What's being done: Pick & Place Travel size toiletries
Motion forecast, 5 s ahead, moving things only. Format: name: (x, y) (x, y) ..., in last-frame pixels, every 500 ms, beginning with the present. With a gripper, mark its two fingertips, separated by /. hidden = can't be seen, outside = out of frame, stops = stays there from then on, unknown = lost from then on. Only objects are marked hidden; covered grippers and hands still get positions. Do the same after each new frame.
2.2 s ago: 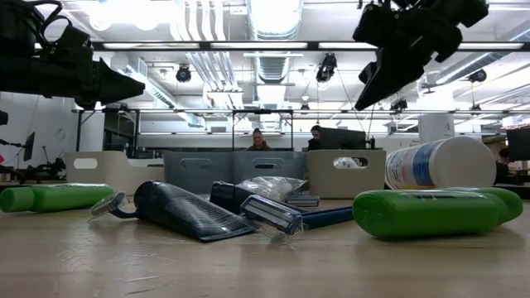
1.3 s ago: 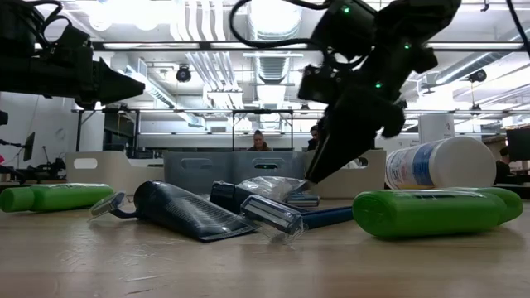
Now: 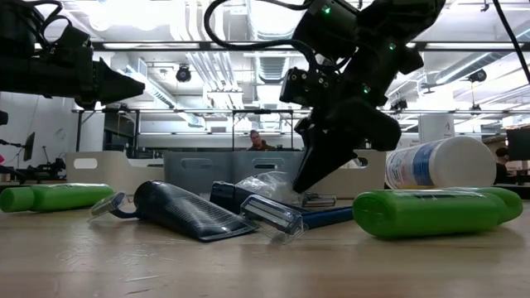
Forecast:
clear plastic packet with white contents: (263, 189) (263, 182) (268, 173) (303, 142) (328, 81) (329, 75) (334, 117) (342, 144) (344, 156) (344, 161) (344, 161)
robot's right gripper: (297, 190)/(297, 190) (292, 182)/(292, 182) (287, 158)/(287, 158) (320, 106)/(320, 106) (345, 40)/(345, 40) (337, 52)/(337, 52) (343, 97)/(343, 97) (352, 125)/(352, 125) (350, 138)/(350, 138) (349, 136)/(349, 135) (347, 87)/(346, 96)

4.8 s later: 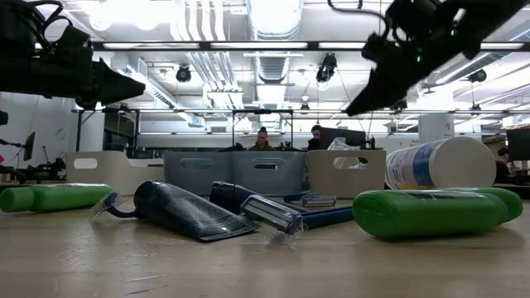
blue disposable razor: (310, 199) (310, 199) (310, 199) (310, 199) (310, 199) (312, 191) (320, 194) (321, 199) (321, 199) (324, 198) (326, 196)
robot's right gripper: (346, 112)/(347, 116) (360, 61)/(353, 77) (385, 77)/(371, 90) (364, 113)/(351, 115) (338, 168)/(332, 167) (333, 193)/(324, 189) (337, 194)/(322, 189) (336, 184)/(322, 180) (344, 190)/(332, 187) (343, 197)/(335, 196) (332, 212)/(326, 210)

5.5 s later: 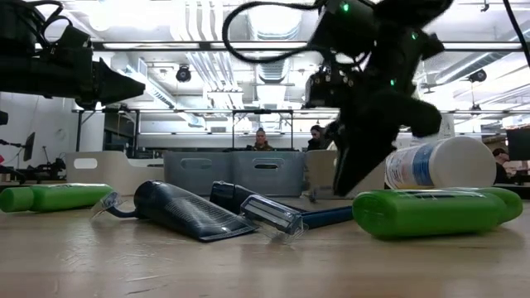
blue disposable razor: (328, 194) (308, 116) (291, 60) (283, 88) (272, 128) (263, 154) (263, 170) hidden hidden hidden hidden
robot's right gripper: (340, 195)/(339, 195) (315, 95)/(314, 96) (310, 47)/(309, 48) (298, 85)/(297, 85) (280, 126)/(280, 126) (273, 149)/(273, 149) (271, 163)/(271, 162) (274, 160)/(273, 158) (292, 105)/(291, 106) (292, 89)/(292, 91) (284, 87)/(283, 90)

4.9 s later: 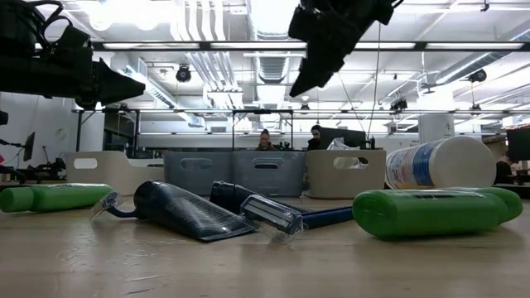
robot's right gripper: (293, 92)/(291, 96) (275, 73)/(274, 75) (275, 69)/(274, 71) (295, 72)/(292, 77) (316, 65)/(309, 73) (346, 19)/(327, 40) outside (337, 27)/(319, 38) (333, 125)/(304, 127) (340, 178)/(309, 178) (330, 222)/(308, 218)

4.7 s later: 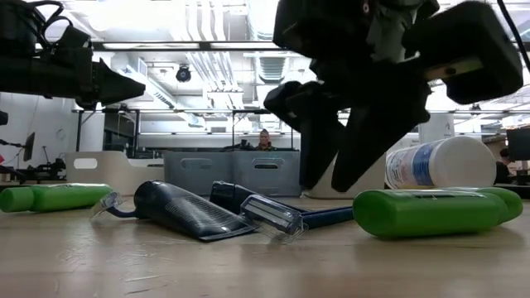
blue disposable razor: (296, 218) (296, 218) (298, 218) (320, 202) (313, 132) (299, 120) (285, 107) (272, 94) (283, 112) (277, 127) (268, 153)
robot's right gripper: (338, 187)/(311, 186) (328, 231)/(311, 227) (323, 227)/(319, 226) (344, 205)/(340, 205) (328, 140)/(324, 140) (311, 101)/(308, 101) (290, 80)/(288, 80) (267, 94)/(267, 95) (281, 112)/(282, 113) (273, 132)/(275, 132) (264, 153)/(268, 153)

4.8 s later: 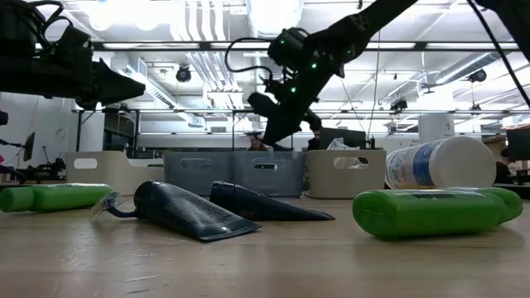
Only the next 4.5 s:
blue disposable razor: (268, 143) (268, 167) hidden hidden hidden hidden hidden hidden hidden hidden
green travel-size bottle: (474, 204) (474, 204) (474, 204) (474, 204) (474, 204) (474, 204) (474, 204) (474, 204) (361, 198) (316, 196)
robot's right gripper: (264, 143)/(268, 144) (265, 153)/(270, 153) (267, 119)/(274, 119) (262, 105)/(269, 106) (305, 103)/(295, 112) (382, 112)/(363, 122) (501, 160)/(483, 166) outside (375, 180)/(375, 180) (339, 106)/(339, 106)

